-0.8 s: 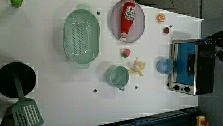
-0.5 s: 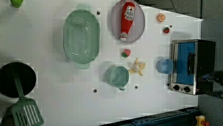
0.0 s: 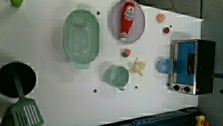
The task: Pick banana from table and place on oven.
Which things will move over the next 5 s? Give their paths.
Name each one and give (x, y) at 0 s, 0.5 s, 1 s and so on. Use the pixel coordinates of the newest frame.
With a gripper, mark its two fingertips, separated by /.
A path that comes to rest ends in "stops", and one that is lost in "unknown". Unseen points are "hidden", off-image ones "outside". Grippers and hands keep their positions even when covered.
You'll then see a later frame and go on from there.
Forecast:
peeled toy banana: (137, 67) (137, 67) (137, 67) (137, 67) (137, 67) (138, 67) (161, 66) (205, 58) (208, 64) (209, 69) (208, 69)
black robot gripper: (210, 75)/(220, 91) (175, 68)/(184, 81) (147, 63)/(156, 73) (140, 64)/(147, 71) (133, 64)/(139, 70) (137, 63)/(141, 68) (160, 62)/(166, 68) (206, 52)/(212, 61) (210, 60)/(215, 66) (211, 65)/(215, 71) (210, 63)/(215, 71)

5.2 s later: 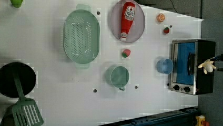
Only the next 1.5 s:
black robot gripper: (210, 60)/(217, 70) (213, 59)/(222, 70) (216, 58)/(222, 69) (217, 58)/(222, 69)

